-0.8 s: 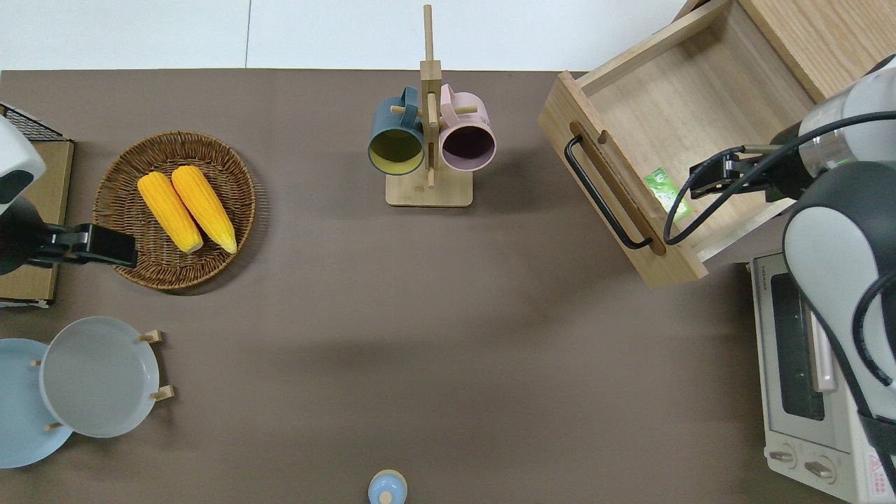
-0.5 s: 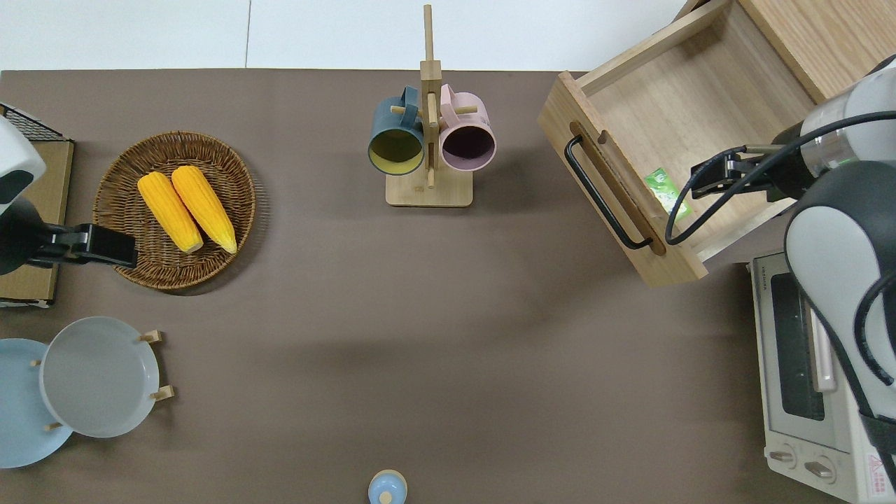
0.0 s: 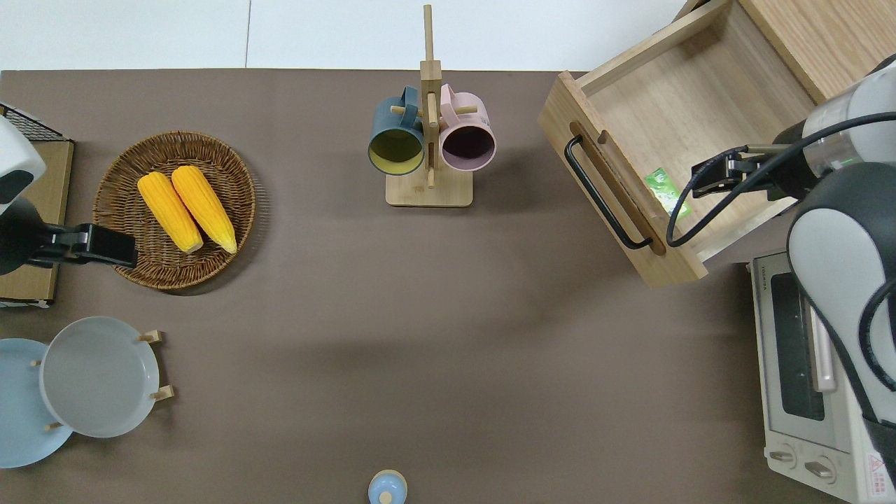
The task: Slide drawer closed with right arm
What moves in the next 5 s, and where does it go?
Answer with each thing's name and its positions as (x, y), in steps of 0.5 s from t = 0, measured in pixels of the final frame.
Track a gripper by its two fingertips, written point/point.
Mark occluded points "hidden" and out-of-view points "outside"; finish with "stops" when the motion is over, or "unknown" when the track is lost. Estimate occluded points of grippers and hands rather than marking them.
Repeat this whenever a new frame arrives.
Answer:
wooden drawer with black handle: (689, 146) (689, 146) (689, 146) (689, 146) (689, 146) (689, 146) (689, 146) (689, 146) (689, 146) (725, 125) (766, 100)
right gripper: (693, 172)/(696, 189) (716, 173)/(718, 190) (738, 173)/(740, 191) (734, 180)/(736, 197) (677, 199)/(681, 214) (620, 218)/(625, 230) (591, 219)/(598, 230) (599, 201)/(606, 213) (619, 189)/(626, 200) (658, 169)/(665, 180) (700, 147)/(707, 158)

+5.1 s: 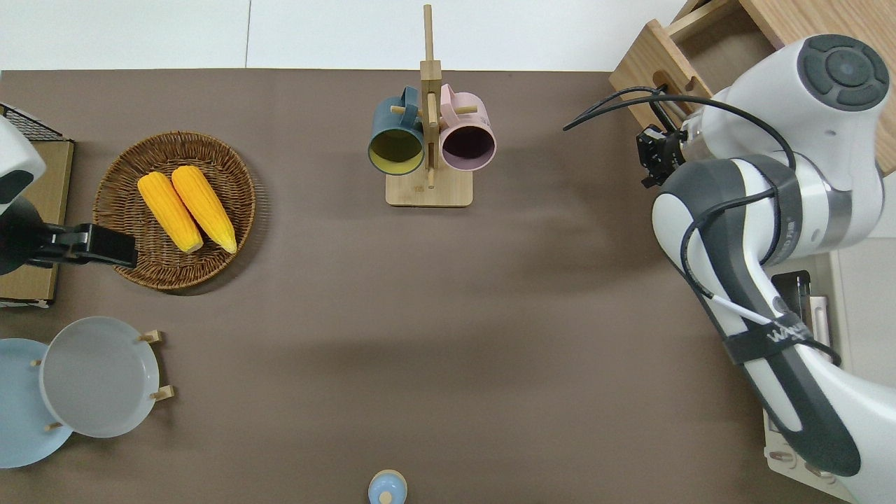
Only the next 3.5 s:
wooden drawer with black handle: (777, 94) (802, 80) (820, 70) (833, 62) stops
right gripper: (711, 141)/(718, 153) (738, 128)/(745, 139) (758, 119)/(765, 130) (771, 112)/(778, 124) (777, 109)/(784, 120) (737, 124)/(744, 135) (688, 160)/(693, 173) (681, 189)/(685, 204)

